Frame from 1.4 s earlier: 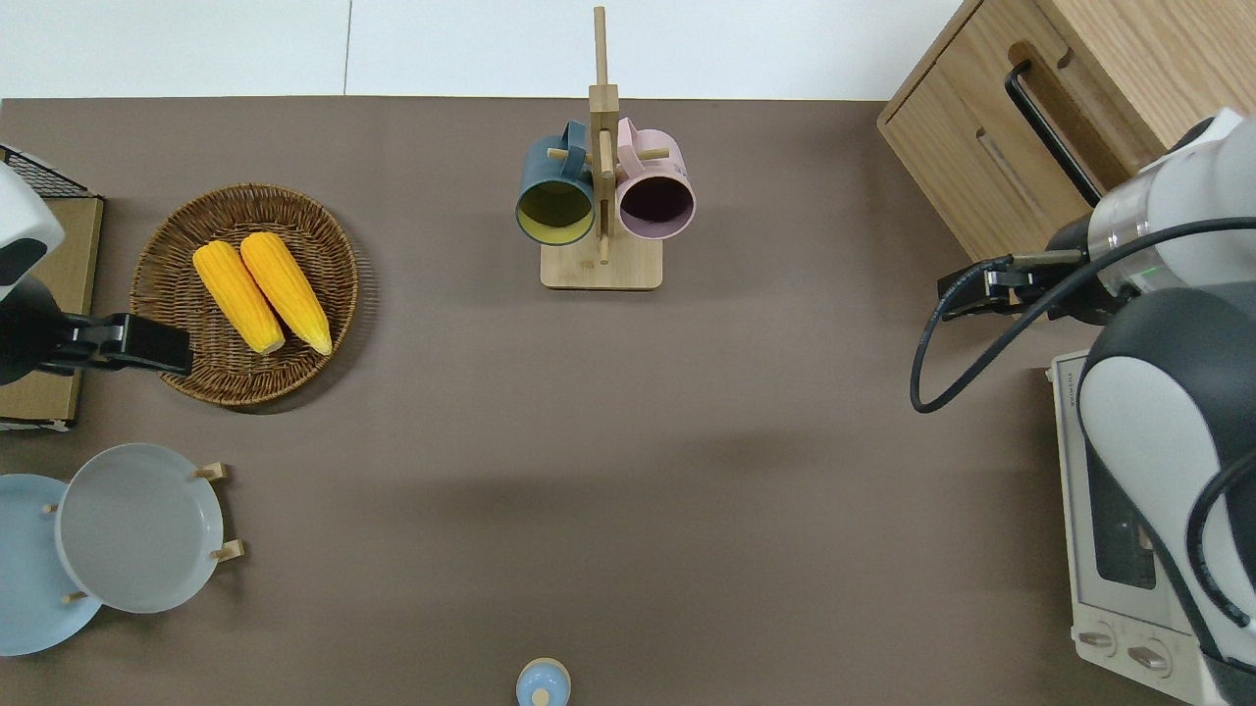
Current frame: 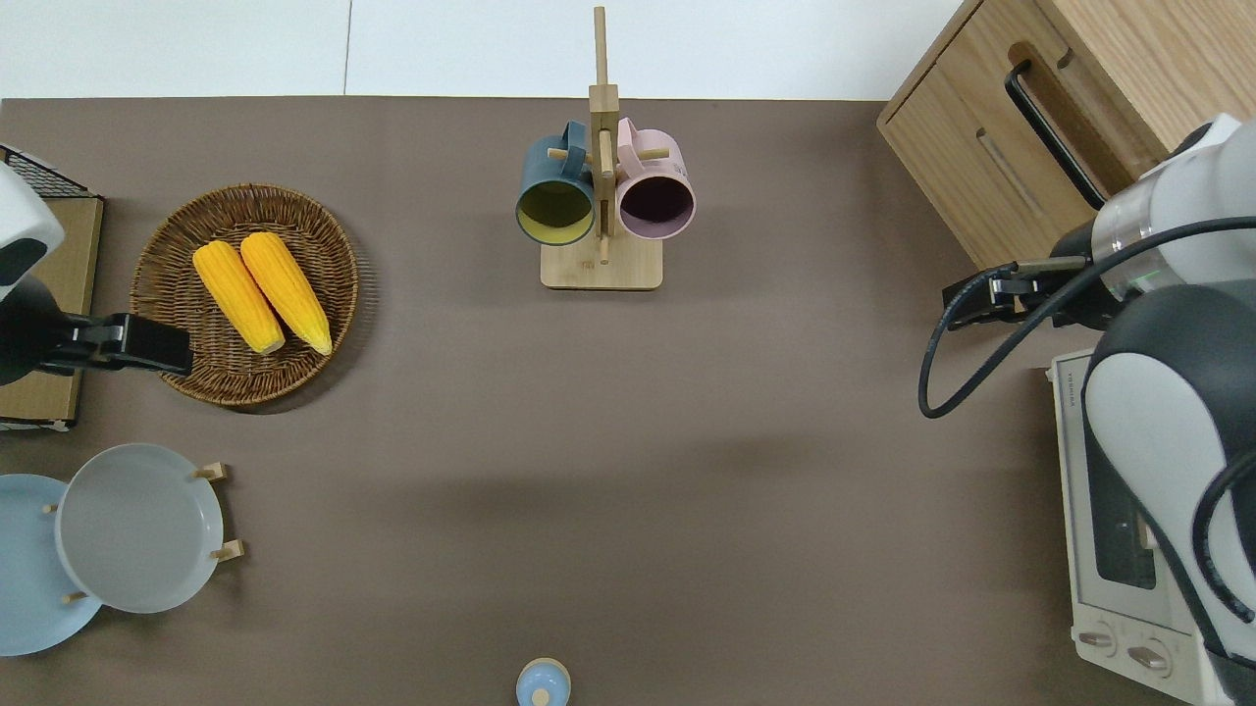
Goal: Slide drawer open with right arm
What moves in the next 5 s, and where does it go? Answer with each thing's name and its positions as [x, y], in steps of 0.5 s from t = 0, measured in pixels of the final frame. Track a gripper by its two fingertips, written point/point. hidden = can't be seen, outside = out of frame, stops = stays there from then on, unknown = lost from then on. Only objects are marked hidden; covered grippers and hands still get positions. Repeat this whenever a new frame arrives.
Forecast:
wooden drawer with black handle: [1189, 78] [1189, 78] [1189, 78] [1189, 78] [1189, 78] [1189, 78] [1189, 78] [1189, 78] [1189, 78] [1156, 100] [1070, 153]
right gripper: outside outside outside [1103, 184]/[1090, 202] [1067, 151]/[1054, 166] [1063, 118]/[1048, 133] [1062, 100]/[1049, 115] [1056, 104]/[1046, 116] [1050, 108]/[1044, 118] [1018, 127]/[1012, 137] [922, 186]/[918, 196]

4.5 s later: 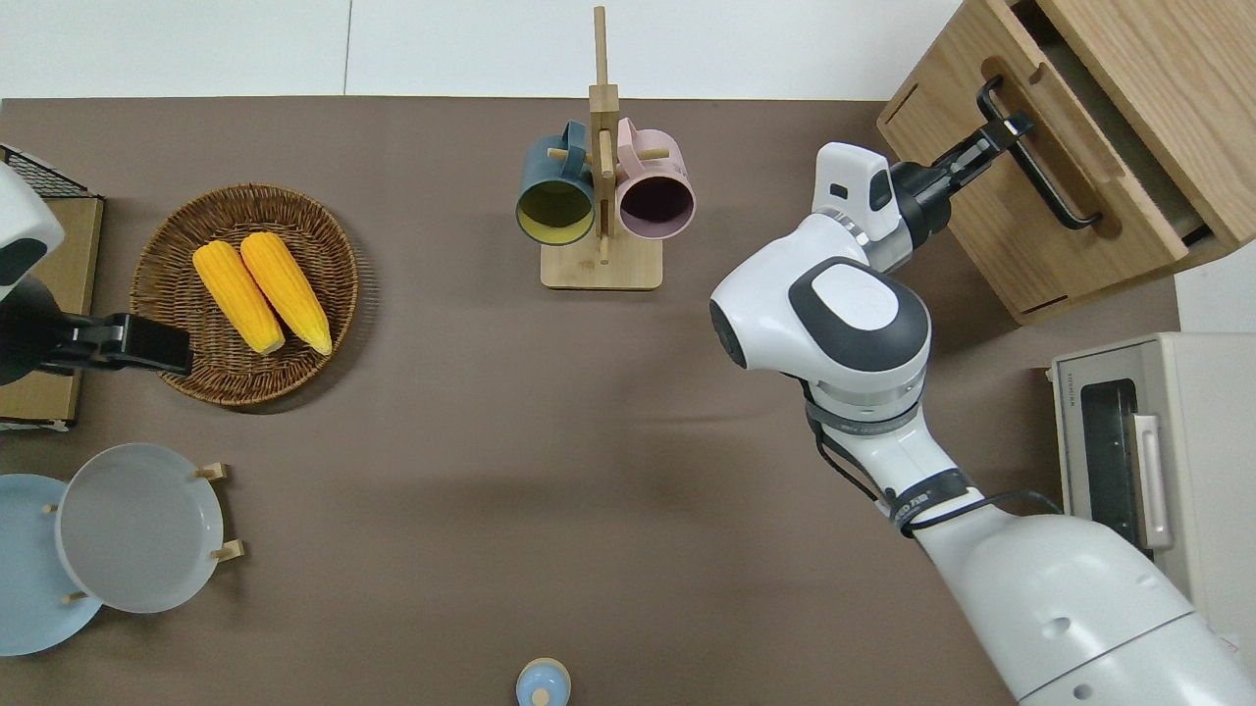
wooden drawer with black handle: [1162, 96] [1075, 149] [1005, 194] [994, 201] stops
right gripper: [1024, 124]/[1018, 133] [929, 182]/[925, 192] [854, 229]/[850, 239] [845, 237]/[841, 247] [835, 242]/[830, 252] [826, 247]/[820, 258] [817, 254]/[809, 266] [812, 279]/[802, 289] [884, 310]/[874, 322] [957, 341]/[947, 355] outside

